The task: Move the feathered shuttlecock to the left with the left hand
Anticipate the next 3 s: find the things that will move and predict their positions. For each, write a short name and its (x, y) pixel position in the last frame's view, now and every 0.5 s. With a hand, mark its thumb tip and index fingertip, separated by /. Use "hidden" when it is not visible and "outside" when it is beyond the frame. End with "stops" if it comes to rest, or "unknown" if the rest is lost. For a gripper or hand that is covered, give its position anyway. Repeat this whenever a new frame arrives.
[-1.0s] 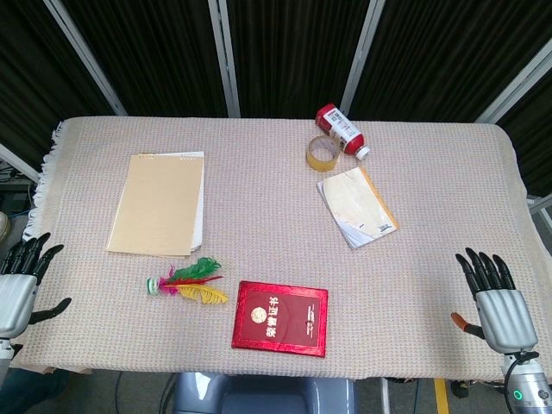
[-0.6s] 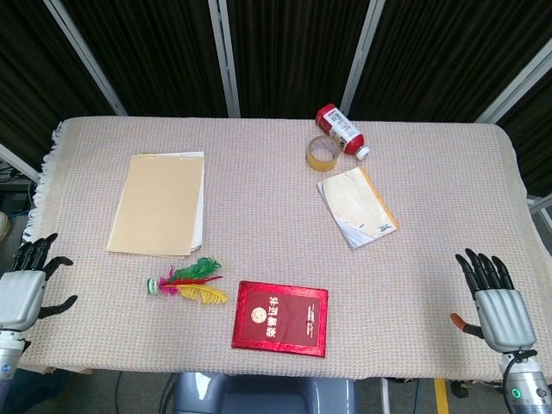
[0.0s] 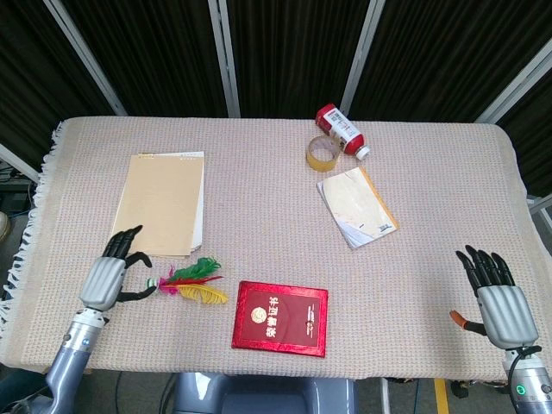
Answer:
colorful feathered shuttlecock: (186, 282) (186, 282) (186, 282) (176, 286) (148, 287) (120, 281) (116, 280)
left robot hand: (155, 287)/(151, 266) (192, 294)/(191, 273) (206, 291)/(204, 278) (193, 291)/(189, 283) (158, 286)/(150, 285) (94, 309)/(87, 278) (60, 309)/(37, 264)
right robot hand: (450, 311)/(456, 251) (459, 312)/(467, 252) (464, 315)/(474, 253) (458, 319)/(467, 256) (453, 319)/(460, 258) stops

